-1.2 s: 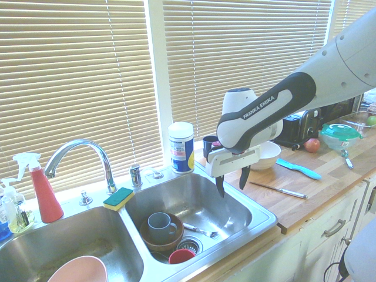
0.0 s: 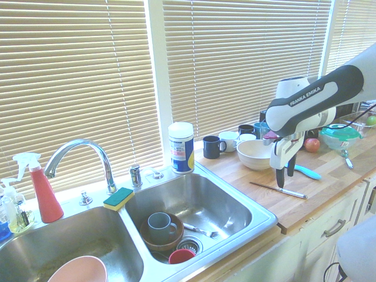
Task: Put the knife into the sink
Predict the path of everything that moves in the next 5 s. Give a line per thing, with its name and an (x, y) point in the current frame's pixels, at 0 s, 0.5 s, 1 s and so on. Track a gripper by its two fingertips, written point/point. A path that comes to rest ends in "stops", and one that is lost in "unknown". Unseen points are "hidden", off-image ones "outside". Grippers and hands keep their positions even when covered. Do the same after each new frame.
silver-handled knife: (280, 190) (280, 190) (280, 190) (280, 190) (281, 190) (280, 189) (275, 185) (269, 177) (247, 175) (217, 182) (203, 197)
robot gripper: (281, 188)/(290, 176) (291, 194)/(298, 182) (291, 199)/(299, 188) (290, 203)/(298, 192) (290, 202)/(296, 194) (288, 199)/(293, 194) (284, 194)/(288, 190) (279, 184)/(282, 180) (256, 184)/(260, 180) (225, 193)/(229, 190) (208, 208)/(213, 206)

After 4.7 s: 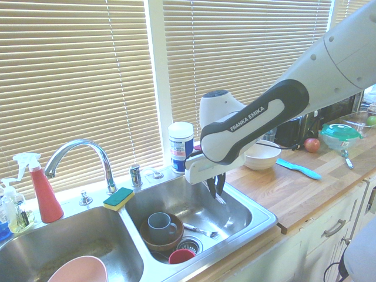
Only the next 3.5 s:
silver-handled knife: (207, 187) (200, 202) (193, 211) (188, 216) (189, 222) (189, 225) (189, 228) (189, 231)
robot gripper: (214, 198)/(219, 196) (205, 213)/(209, 212) (197, 223)/(202, 221) (193, 228)/(197, 226) (193, 234)/(197, 232) (193, 238)/(197, 235) (192, 239)/(198, 236) (190, 240)/(200, 235)

